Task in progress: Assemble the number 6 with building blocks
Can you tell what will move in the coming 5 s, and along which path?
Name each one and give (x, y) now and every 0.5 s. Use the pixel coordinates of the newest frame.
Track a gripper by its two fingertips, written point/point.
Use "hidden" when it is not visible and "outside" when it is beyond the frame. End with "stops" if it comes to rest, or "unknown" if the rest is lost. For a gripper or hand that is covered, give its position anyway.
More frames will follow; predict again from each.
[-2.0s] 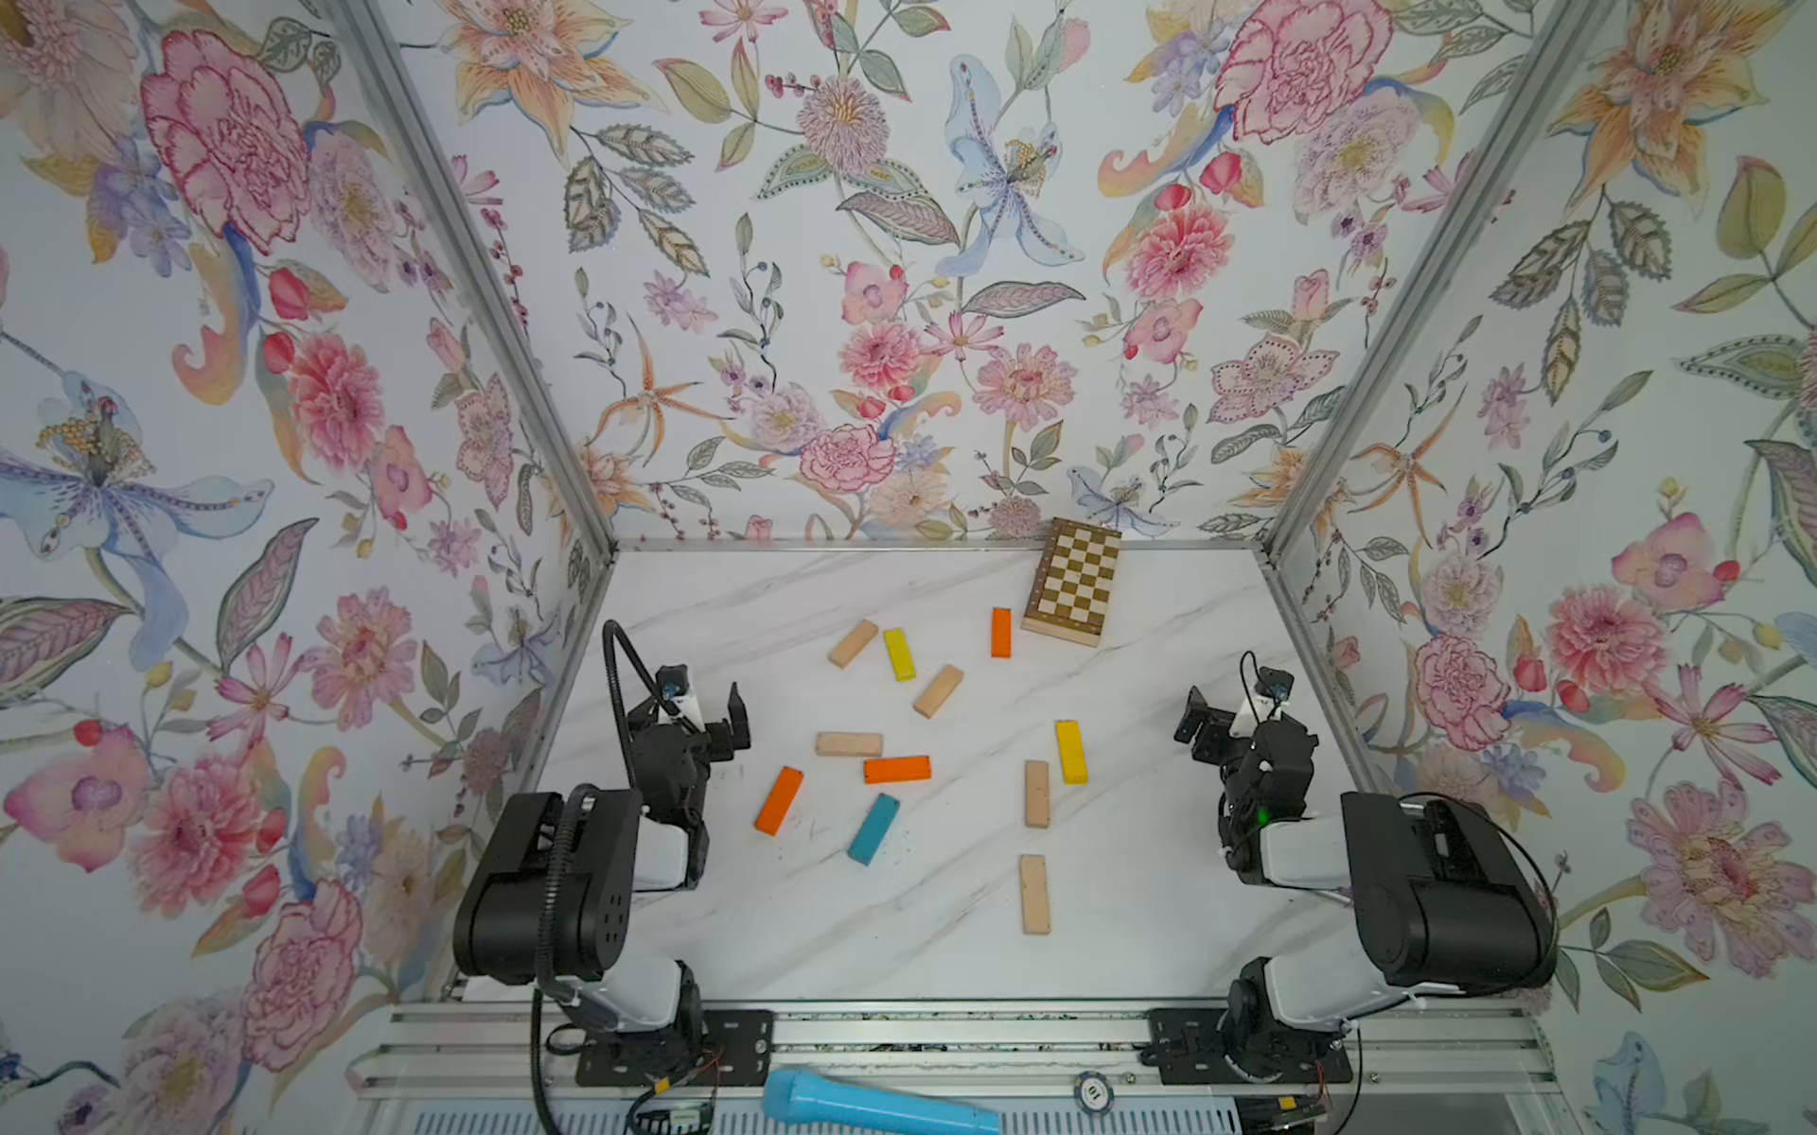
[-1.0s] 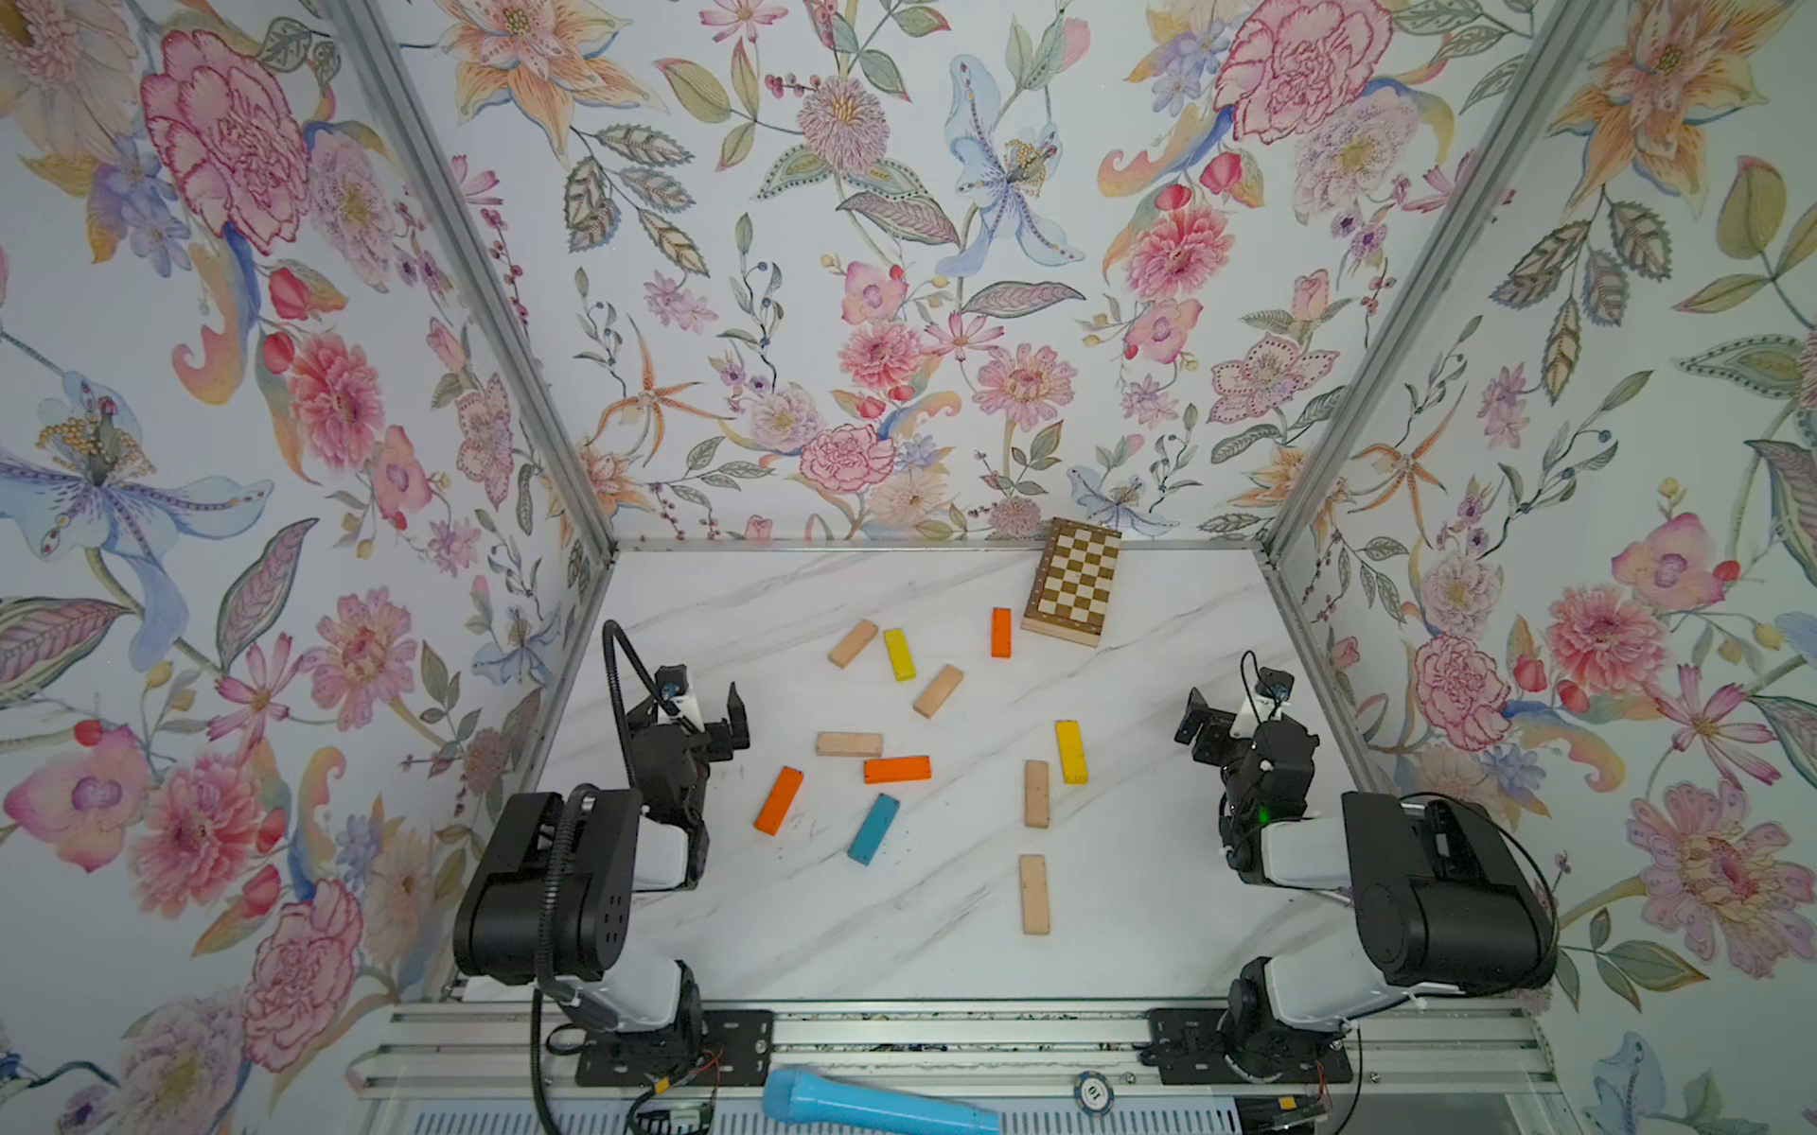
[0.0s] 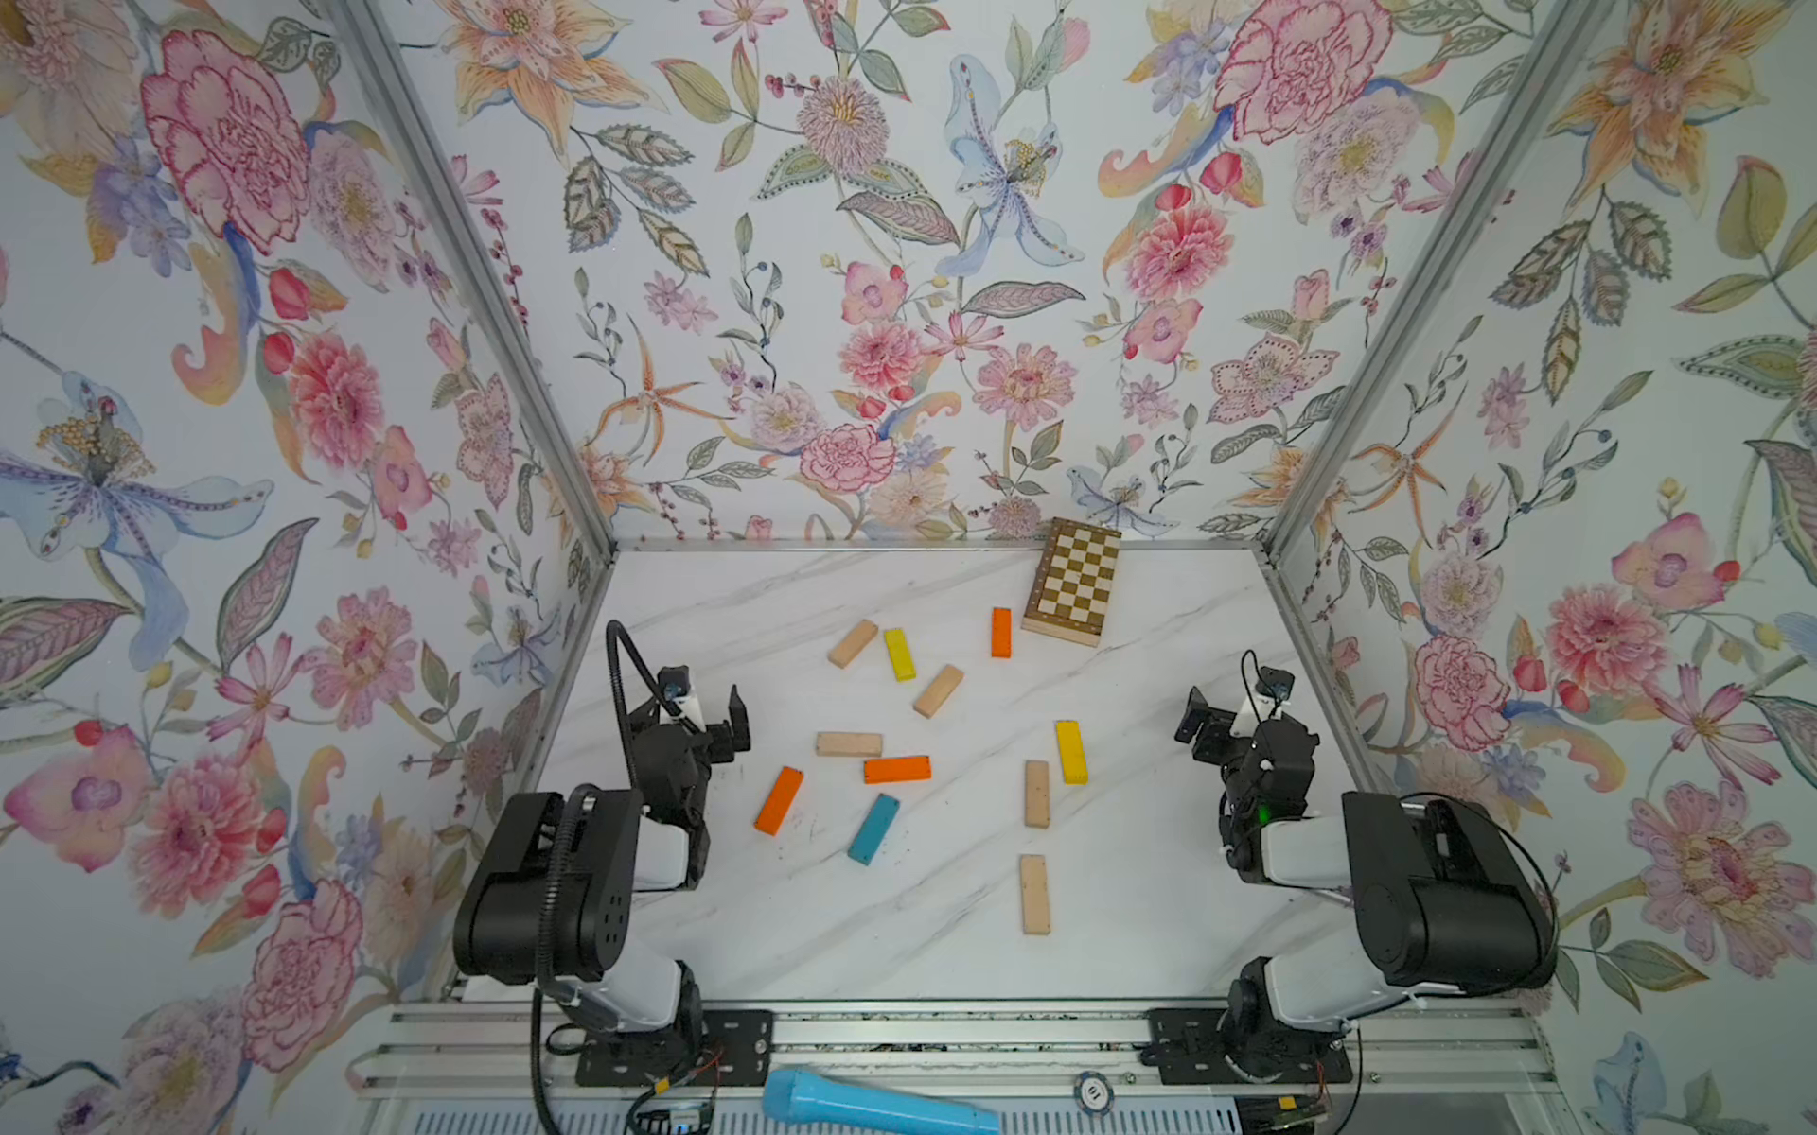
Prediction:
yellow block: (1070, 749) (1070, 749) (1070, 749) (1070, 749) (1070, 749) (1070, 749) (1070, 749) (1070, 749) (1070, 749) (1073, 743) (1087, 709)
robot's left gripper: (663, 695)/(735, 690) (654, 684)/(728, 677) (644, 646)/(720, 635) (687, 587)/(765, 580) (752, 625)/(824, 625) (759, 631)/(831, 632) stops
robot's right gripper: (1194, 691)/(1264, 707) (1196, 692)/(1266, 708) (1216, 689)/(1288, 711) (1253, 653)/(1316, 698) (1136, 647)/(1203, 677) (1064, 726)/(1119, 735) (1050, 757)/(1092, 759) (1058, 752)/(1093, 752) (1058, 747)/(1081, 747) (1063, 741)/(1081, 741) (1079, 705)/(1095, 706)

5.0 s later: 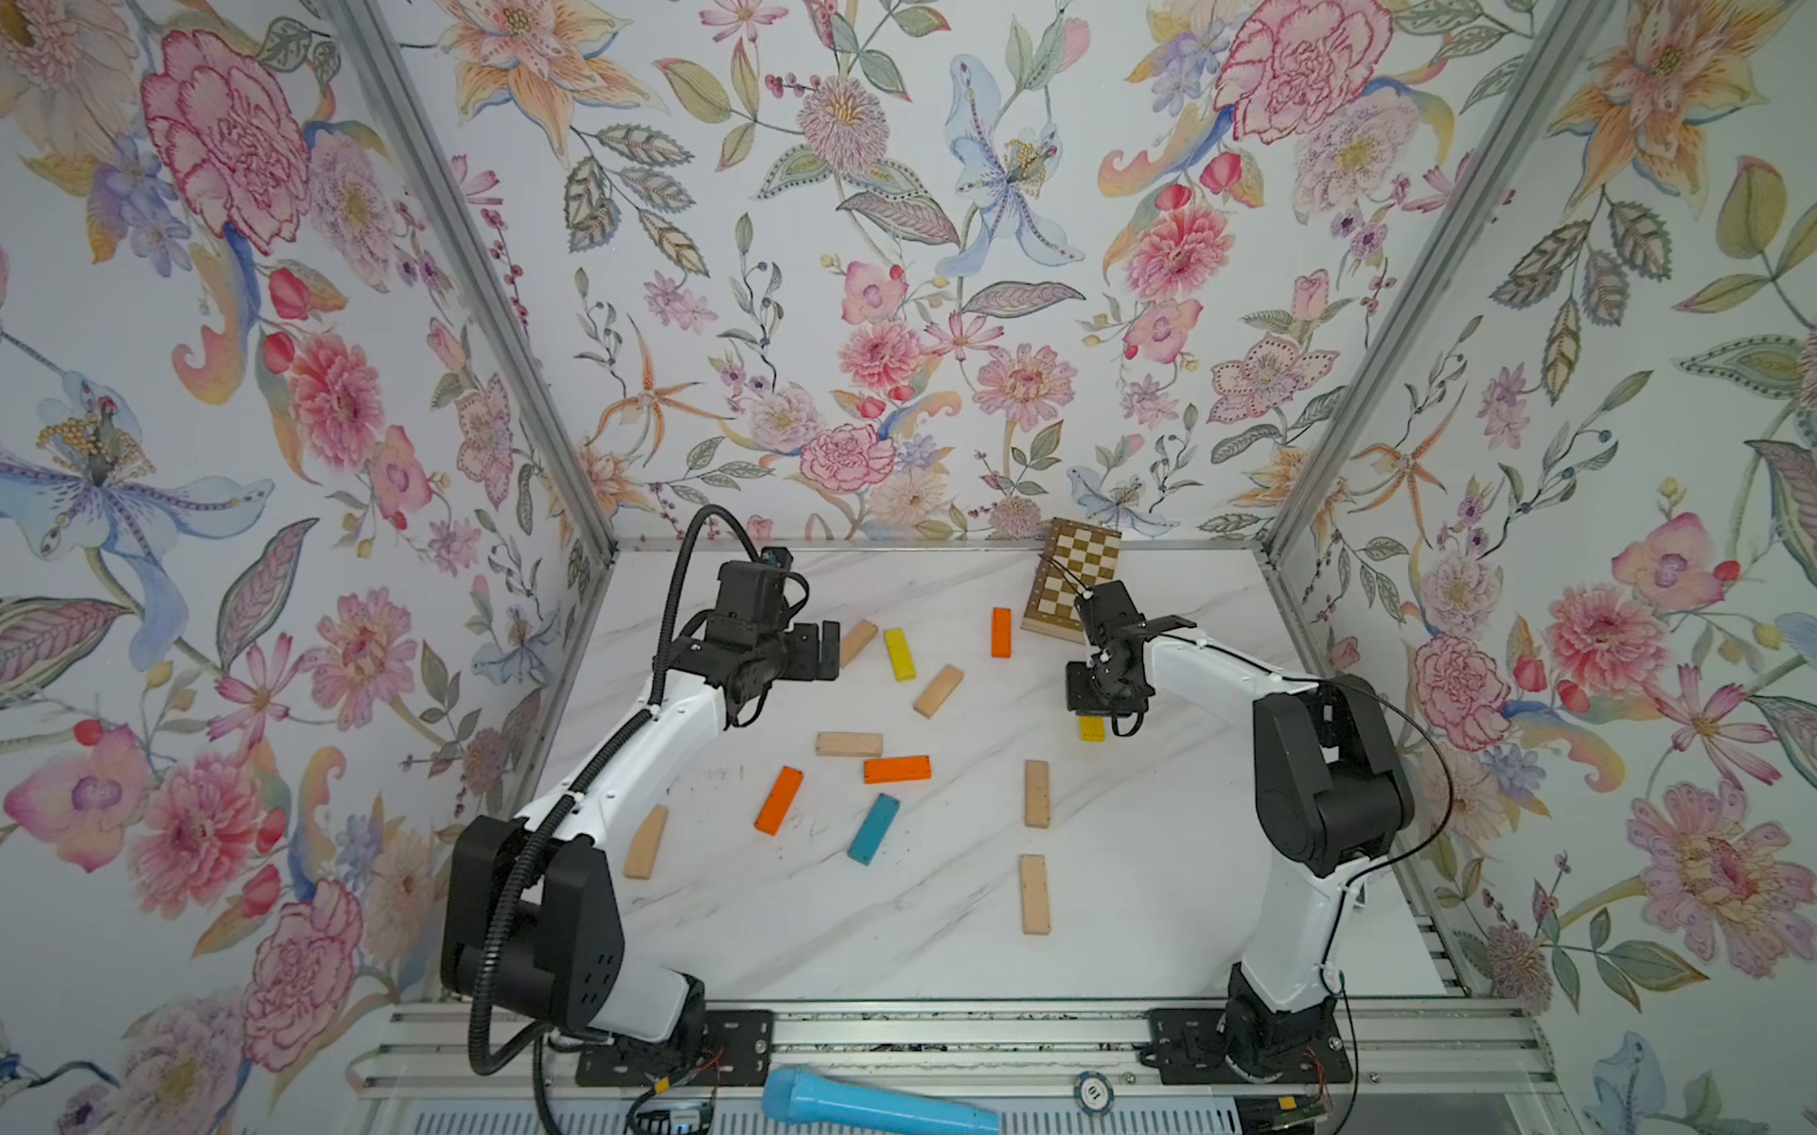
yellow block: (1087, 709) (1053, 704) (1039, 704) (1029, 708) (1025, 709) hidden hidden (1025, 709) stops
natural wood block: (1036, 792) (1036, 792) (1036, 792) (1036, 792) (1036, 792) (1036, 792) (1037, 791) (1053, 789) (1127, 749) (1111, 718) (1092, 696)
robot's right gripper: (1079, 705)/(1095, 706) (1044, 699)/(1060, 700) (1030, 699)/(1046, 700) (1014, 705)/(1036, 706) (1010, 674)/(1046, 678) (1009, 775)/(1045, 775) (1018, 806)/(1051, 805) (1043, 796)/(1062, 798) (1107, 736)/(1123, 747) (1100, 703)/(1107, 719) (1080, 687)/(1082, 704)

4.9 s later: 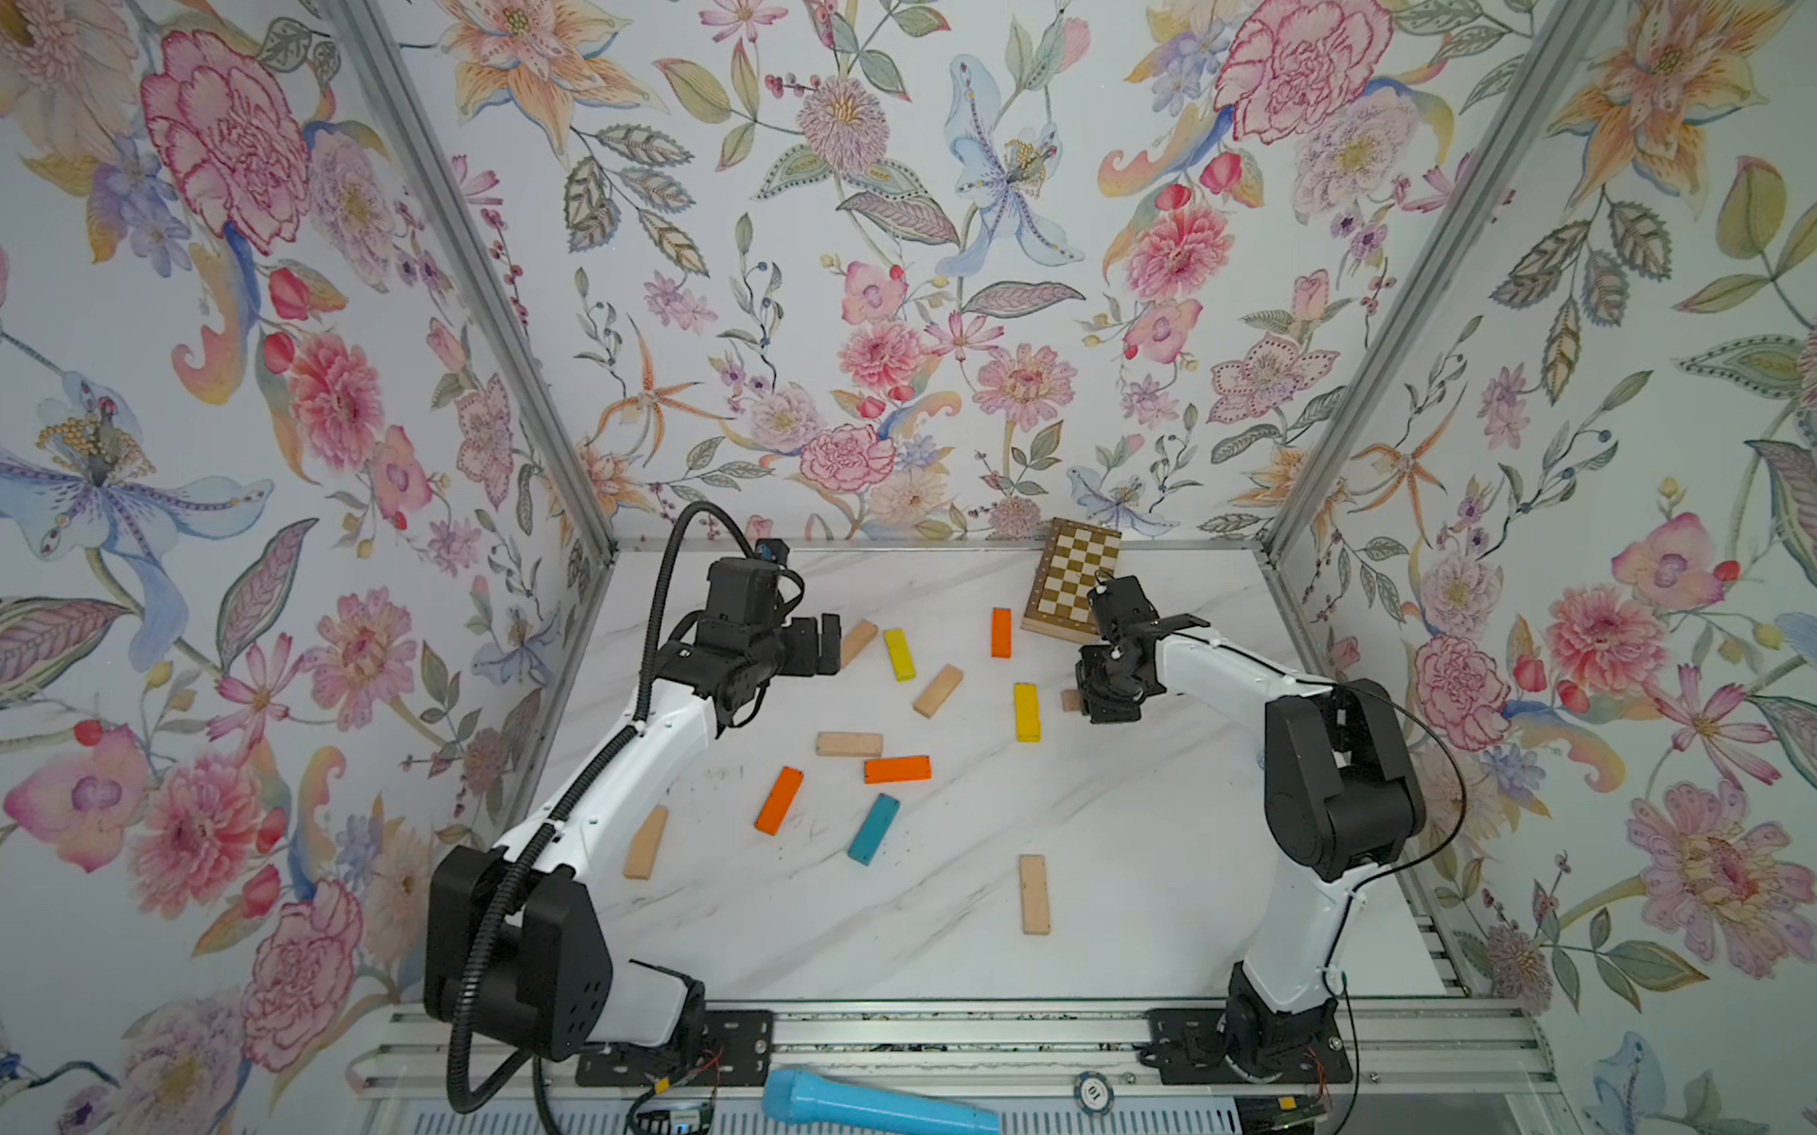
robot's right gripper: (1083, 692)/(1086, 709) (1078, 679)/(1080, 695) (1068, 672)/(1071, 698) (1065, 628)/(1073, 659) (1082, 660)/(1111, 678) (1091, 673)/(1119, 685) (1087, 660)/(1115, 671) (1086, 669)/(1113, 681) (1081, 665)/(1106, 678) stops

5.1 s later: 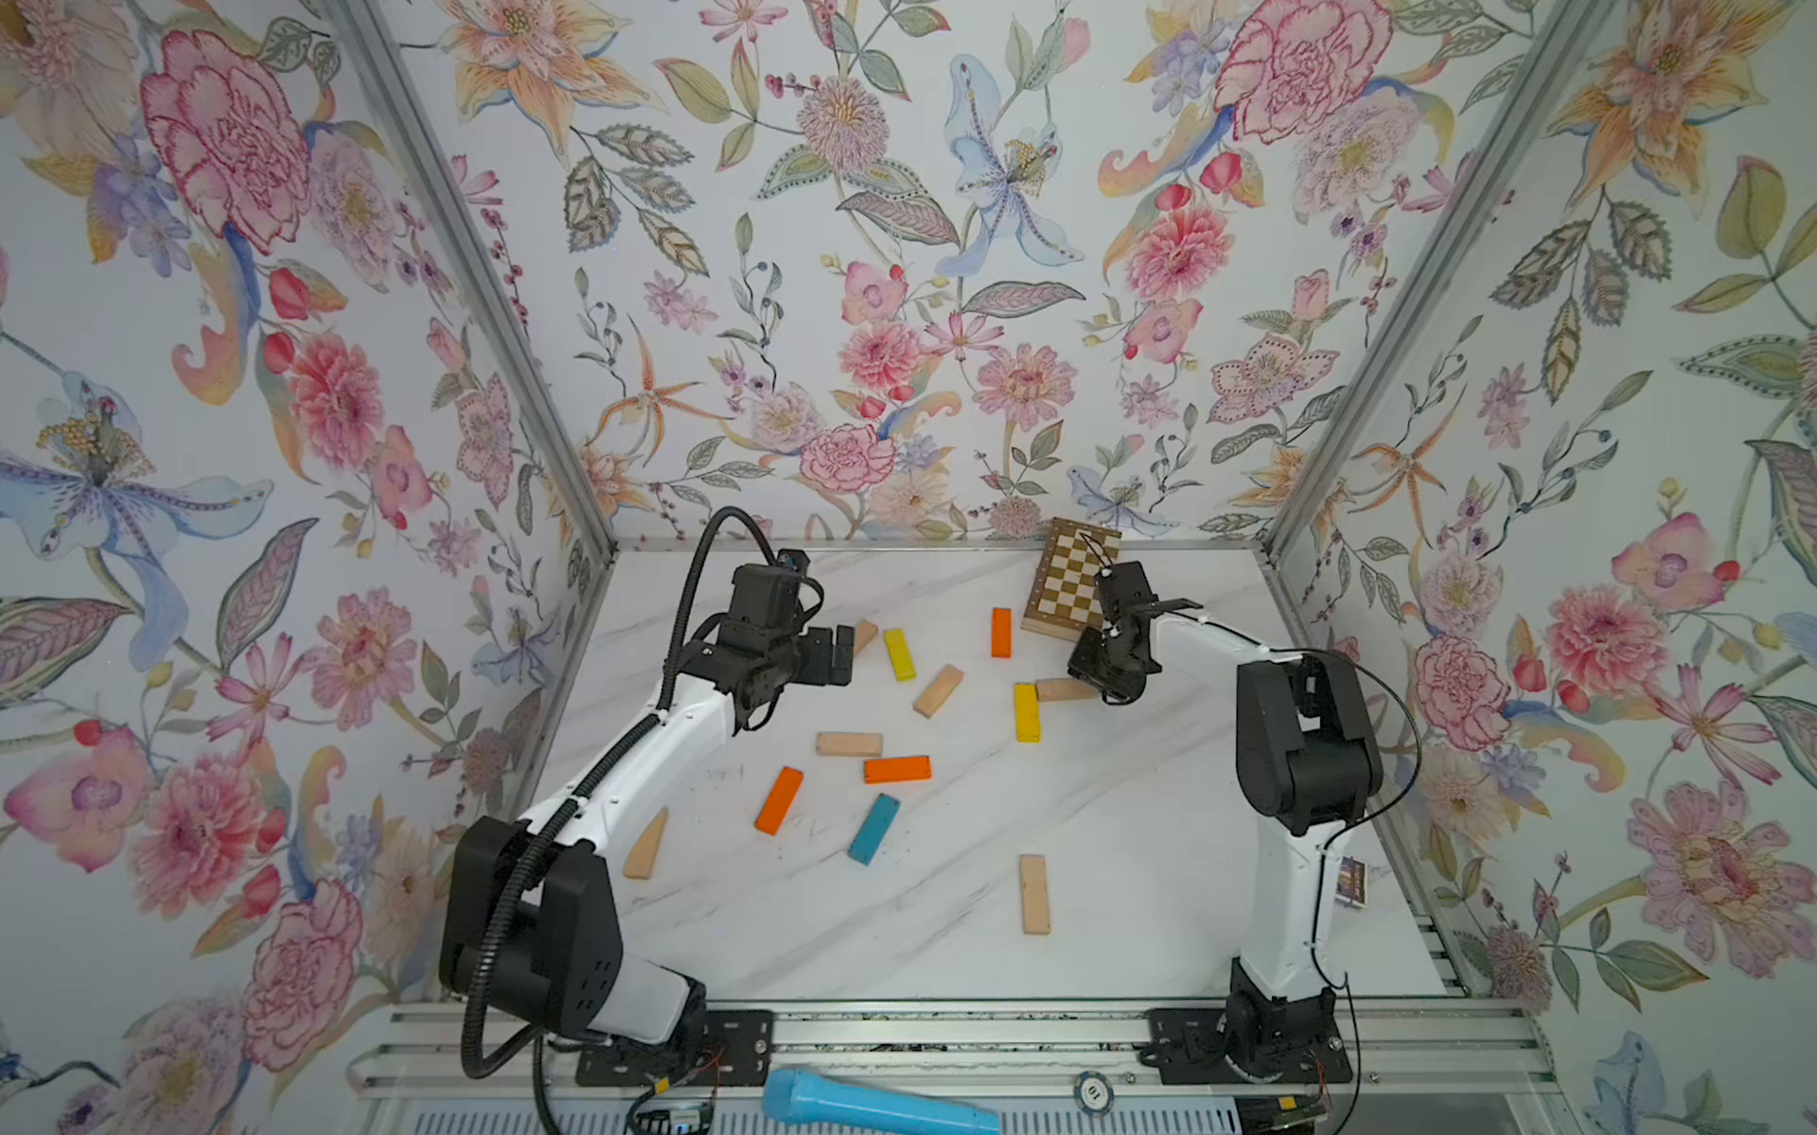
robot's left gripper: (780, 639)/(851, 646) (780, 639)/(851, 646) (780, 639)/(851, 646) (782, 643)/(852, 650) (782, 643)/(852, 650) (853, 659)/(899, 666) (975, 681)/(977, 681) (992, 694)/(994, 694) (1003, 688)/(1004, 688) stops
robot's right gripper: (1074, 673)/(1097, 686) (1074, 678)/(1097, 691) (1074, 680)/(1098, 692) (1072, 672)/(1096, 683) (1068, 667)/(1093, 678) (1084, 679)/(1109, 690) (1104, 689)/(1115, 698) stops

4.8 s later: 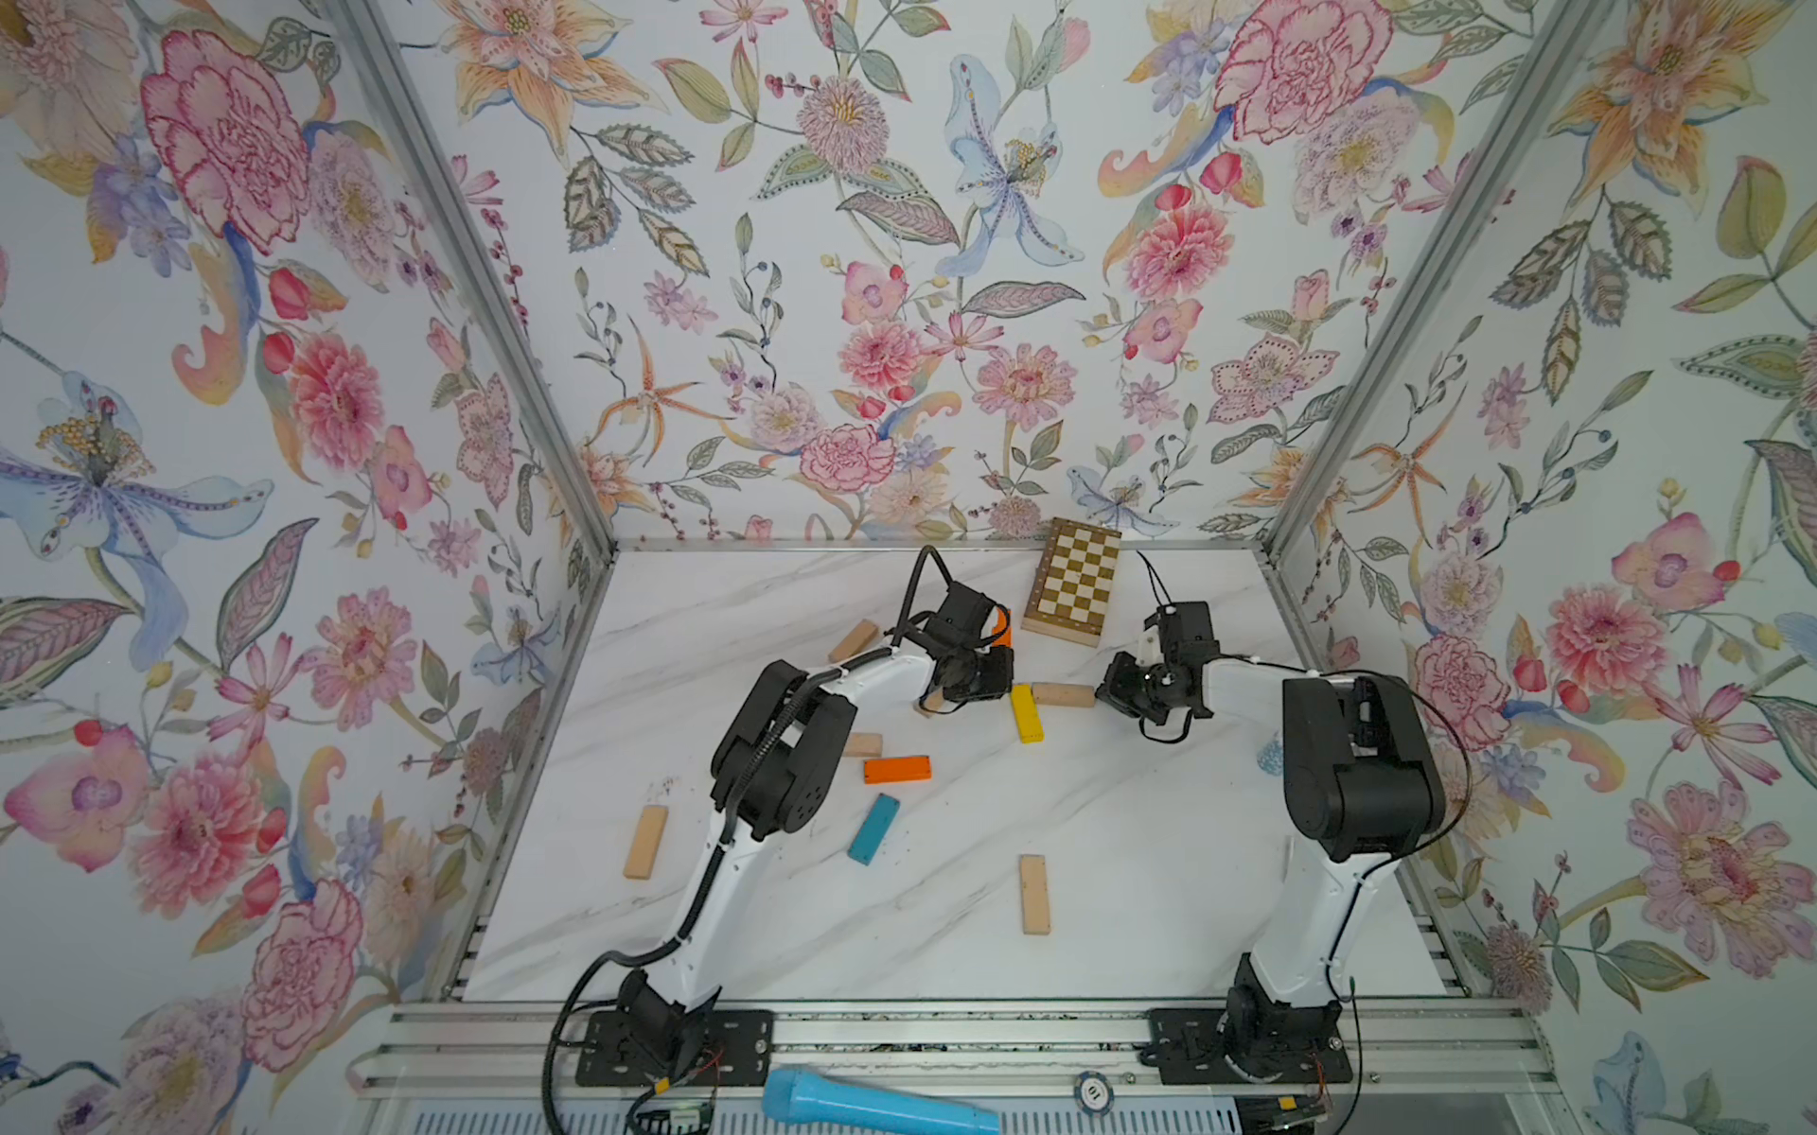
robot's left gripper: (1008, 684)/(1010, 684) (1009, 681)/(1010, 680) (993, 683)/(995, 683) (1007, 688)/(1009, 688) (1009, 685)/(1011, 685) (988, 669)/(999, 665) (983, 632)/(992, 631) (955, 666)/(978, 667) (912, 651)/(951, 660) (920, 672)/(956, 684) (906, 655)/(953, 665)
robot's right gripper: (1096, 693)/(1097, 693) (1096, 690)/(1097, 691) (1097, 691)/(1098, 691) (1093, 693)/(1095, 694) (1094, 693)/(1096, 693) (1101, 685)/(1112, 690) (1116, 652)/(1131, 659) (1099, 669)/(1113, 675) (1078, 669)/(1095, 675) (1088, 670)/(1105, 677) (1063, 724)/(1088, 731)

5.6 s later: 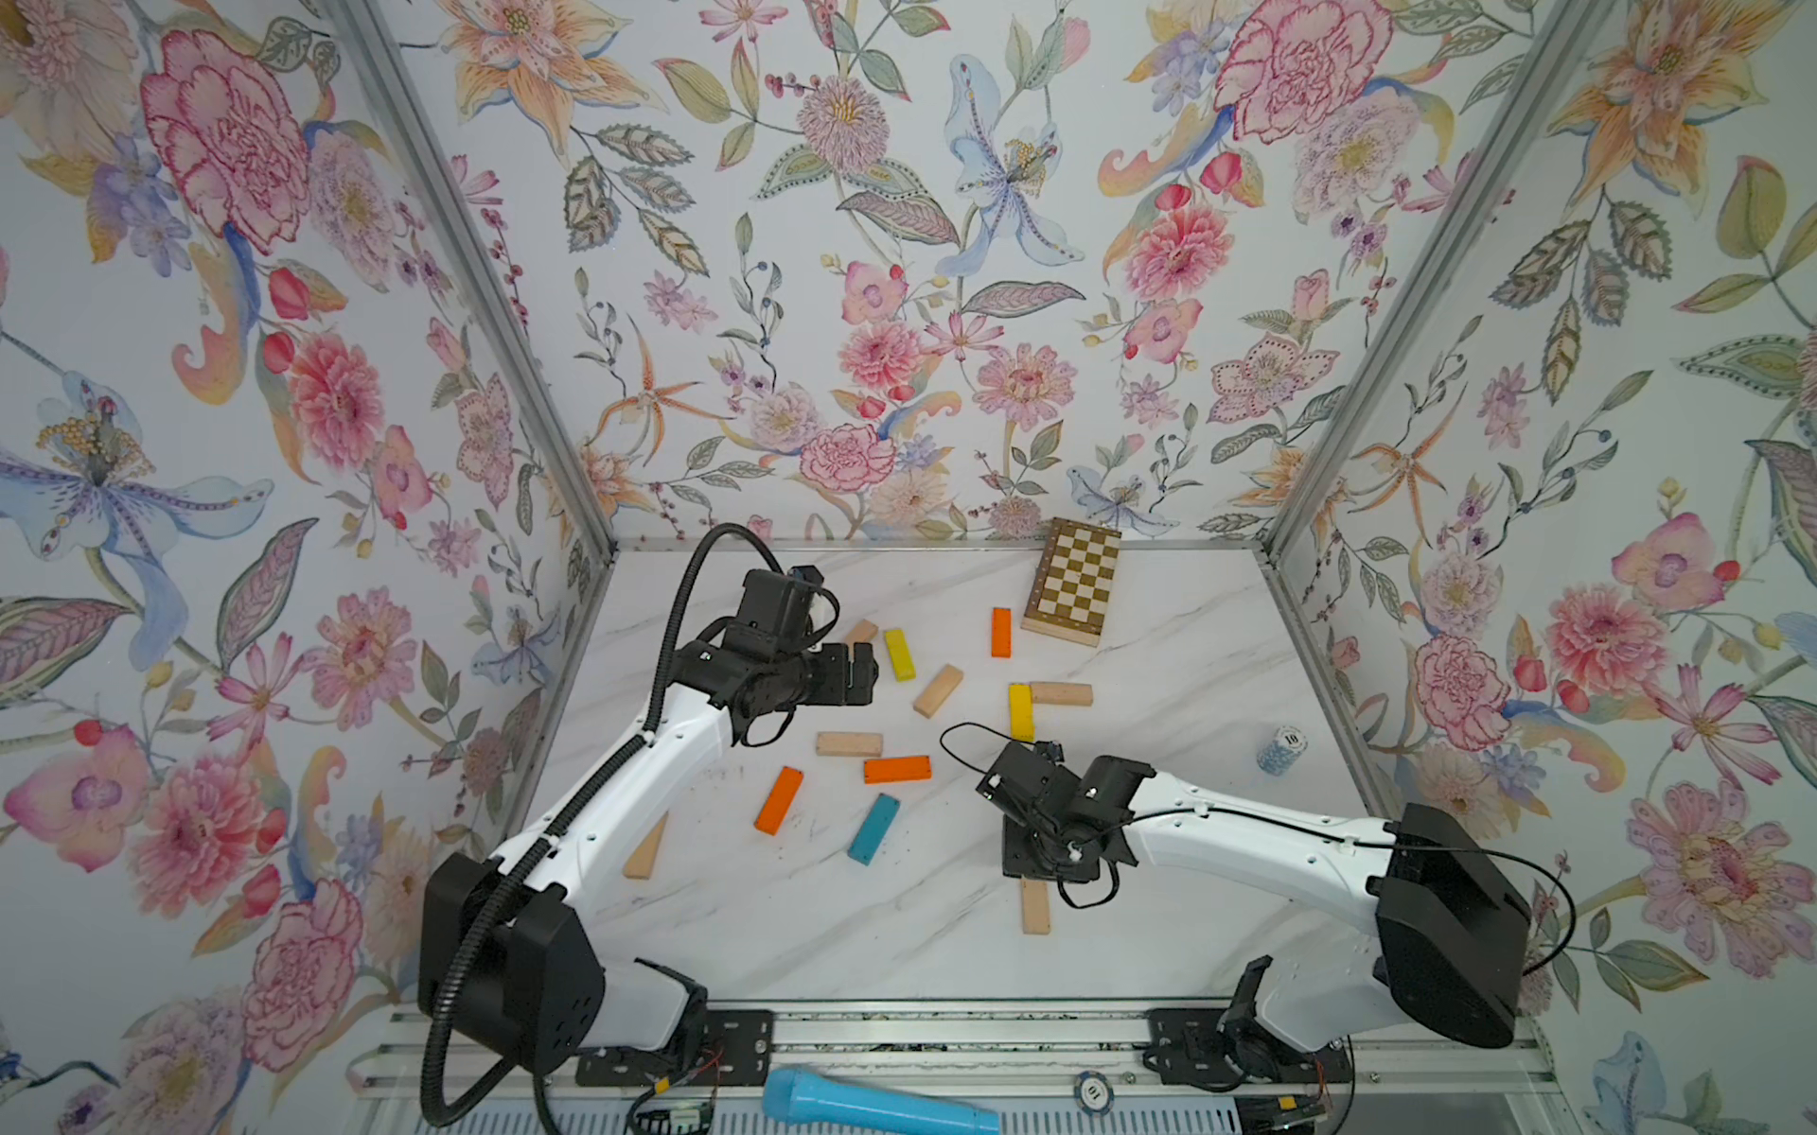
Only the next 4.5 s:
natural wood block: (1033, 894) (1033, 891) (1033, 889) (1038, 847) (1034, 821) (1028, 806) (1025, 794) stops
robot's right gripper: (1011, 857)/(1048, 861) (1018, 888)/(1053, 892) (1020, 895)/(1039, 897) (1021, 841)/(1040, 842) (1025, 827)/(1044, 827) (1019, 812)/(1037, 812) (1015, 800)/(1033, 800) stops

